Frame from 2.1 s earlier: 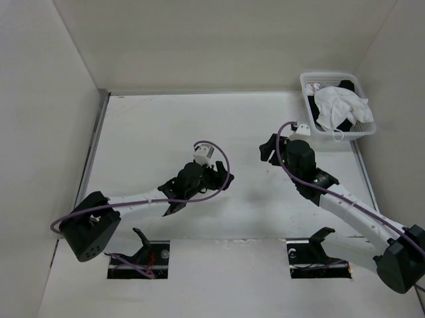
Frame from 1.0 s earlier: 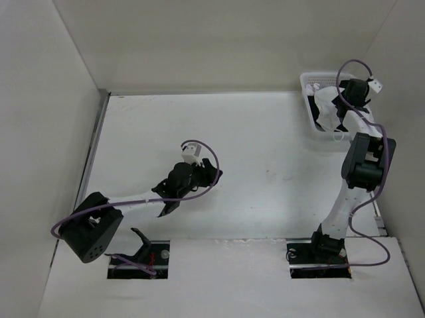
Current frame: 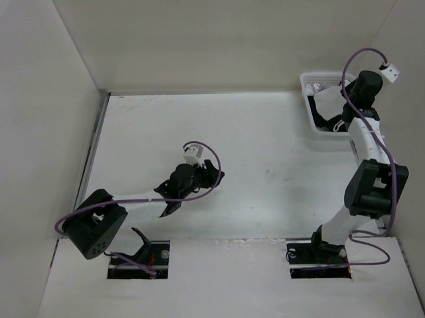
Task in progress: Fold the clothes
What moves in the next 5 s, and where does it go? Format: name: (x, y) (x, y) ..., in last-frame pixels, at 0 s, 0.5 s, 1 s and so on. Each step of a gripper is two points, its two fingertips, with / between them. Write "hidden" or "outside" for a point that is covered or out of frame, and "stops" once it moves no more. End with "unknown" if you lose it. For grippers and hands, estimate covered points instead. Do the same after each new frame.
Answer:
white tank top: (339, 103) (295, 134) (249, 168) (232, 140) (234, 133) (234, 133) (234, 133) (228, 139) (220, 147) stops
robot's left gripper: (214, 172)/(224, 173) (202, 163)/(210, 162) (177, 155)/(186, 152) (192, 173)/(201, 172) (208, 165)/(216, 166) (215, 165)/(223, 168) (215, 167)/(218, 168) (194, 154)/(196, 154) (178, 172)/(179, 170) (179, 173)/(182, 170) (175, 175)/(179, 171)
robot's right gripper: (352, 85)/(352, 85) (315, 58)/(315, 58) (259, 125)/(259, 125) (228, 107)/(234, 110) (254, 140)/(255, 140) (264, 155)/(267, 158) (264, 153)/(268, 157) (265, 149)/(270, 154) (257, 159)/(262, 163) (256, 162)/(260, 165) (255, 164)/(258, 166)

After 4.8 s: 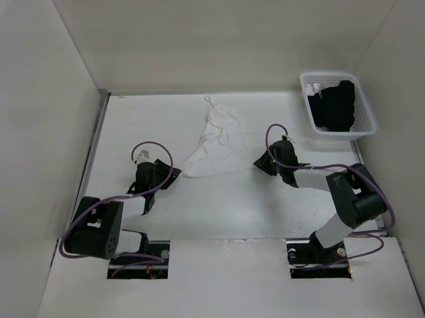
white tank top: (220, 147) (220, 147) (220, 147) (218, 146) (215, 153) (213, 139) (210, 119) (206, 147) (202, 173) (199, 159) (198, 154)
robot's left gripper: (175, 174)/(180, 170) (176, 172)/(180, 168) (176, 173)/(178, 172) (169, 144)/(170, 143) (145, 108)/(145, 107) (163, 107)/(164, 106) (152, 84)/(153, 83) (161, 168)/(162, 167) (159, 180)/(160, 179) (149, 150)/(150, 149) (148, 138)/(152, 131)
robot's right gripper: (255, 163)/(258, 165) (255, 165)/(257, 166) (255, 166)/(255, 166) (265, 144)/(265, 144) (305, 108)/(305, 108) (259, 104)/(259, 104) (267, 77)/(267, 77) (255, 174)/(255, 174) (250, 185)/(250, 185) (240, 130)/(240, 130) (230, 124)/(234, 125)

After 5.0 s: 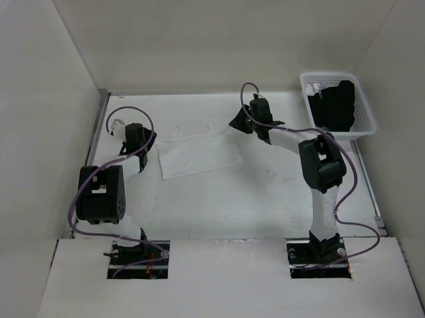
white tank top: (198, 154) (198, 154) (198, 154) (198, 154) (200, 155) (206, 177) (210, 198) (211, 173) (210, 173) stops
robot's left gripper: (149, 139)/(153, 132) (156, 178)/(160, 173) (162, 178)/(164, 176) (162, 178)/(163, 176) (162, 178)/(163, 177) (157, 155)/(158, 154) (160, 172)/(161, 171) (168, 152)/(169, 151) (169, 160)/(169, 159) (166, 178)/(167, 177) (161, 183)/(164, 180)
robot's right gripper: (231, 124)/(235, 126) (248, 152)/(249, 153) (245, 158)/(250, 160) (240, 161)/(243, 163) (242, 160)/(242, 160) (254, 167)/(254, 167) (257, 173)/(257, 173) (251, 144)/(251, 144) (256, 159)/(256, 159) (252, 176)/(252, 176) (250, 179)/(252, 179)

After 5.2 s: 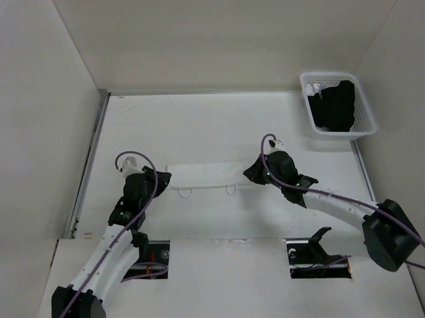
white tank top: (208, 176) (208, 176) (209, 176) (209, 176) (209, 176) (212, 176) (221, 178) (217, 177) (215, 176) (216, 174) (217, 172)
robot's left gripper: (167, 177)/(170, 174) (174, 179)/(177, 176) (173, 175)/(175, 172) (175, 173)/(178, 171) (172, 172)/(175, 169) (170, 172)/(174, 169) (179, 175)/(183, 173) (181, 174)/(185, 172) (181, 173)/(185, 170) (204, 170)/(208, 168) (196, 176)/(200, 174)
robot's right gripper: (244, 172)/(244, 172) (243, 171)/(243, 171) (247, 171)/(247, 171) (246, 188)/(246, 188) (251, 178)/(257, 182) (244, 180)/(244, 180) (255, 169)/(255, 169) (219, 162)/(219, 162) (205, 174)/(211, 174) (210, 169)/(210, 169) (207, 165)/(207, 165)

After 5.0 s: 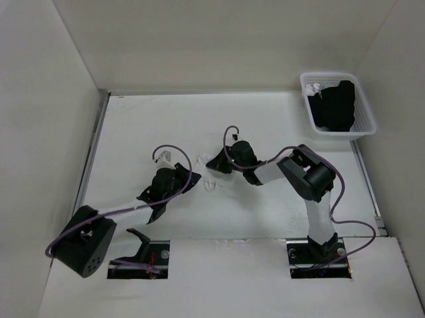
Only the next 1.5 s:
robot's left gripper: (196, 176)/(200, 174) (180, 175)/(189, 171) (182, 180)/(184, 179) (184, 173)/(195, 167)
robot's right gripper: (207, 165)/(207, 165) (210, 153)/(215, 156) (248, 160)/(248, 160) (248, 162)/(254, 164)

